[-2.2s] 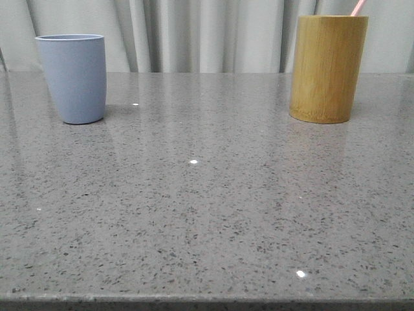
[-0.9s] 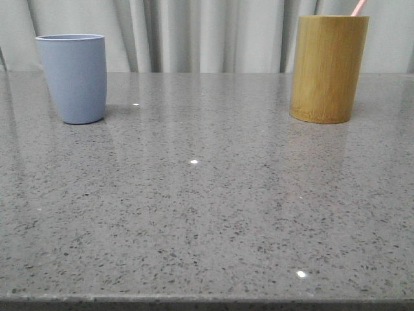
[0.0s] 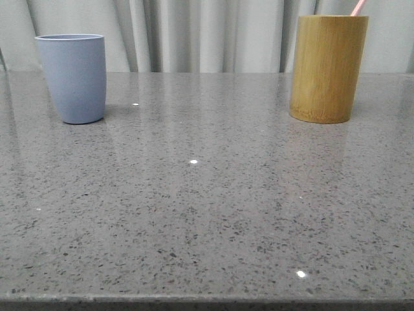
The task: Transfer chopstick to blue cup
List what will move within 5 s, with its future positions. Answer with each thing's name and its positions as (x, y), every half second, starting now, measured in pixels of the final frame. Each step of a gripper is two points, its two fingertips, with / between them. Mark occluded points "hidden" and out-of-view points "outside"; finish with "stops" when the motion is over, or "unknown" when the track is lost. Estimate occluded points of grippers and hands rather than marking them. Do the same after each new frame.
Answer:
blue cup: (75, 77) (75, 77) (75, 77) (75, 77) (75, 77) (75, 77) (82, 68) (155, 42) (195, 57) (205, 83) (206, 84)
black left gripper: outside outside outside outside outside (30, 62)/(76, 52) (49, 57)/(56, 54) outside outside (178, 61)/(186, 59) (172, 59)/(197, 56)

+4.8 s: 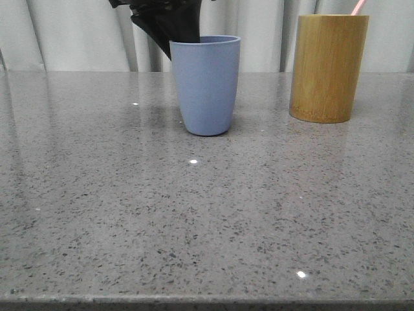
pink chopstick: (342, 38) (342, 38) (342, 38) (342, 38) (342, 38) (342, 38) (342, 38) (349, 32) (329, 16) (335, 4) hidden
black left gripper: (179, 62)/(187, 59) (162, 56)/(211, 52) outside outside outside outside outside outside outside outside outside

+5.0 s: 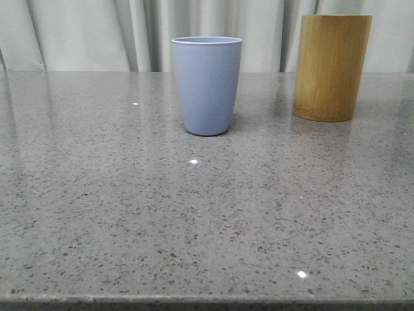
pink chopstick: hidden (195, 23) (209, 44) (207, 45) stops

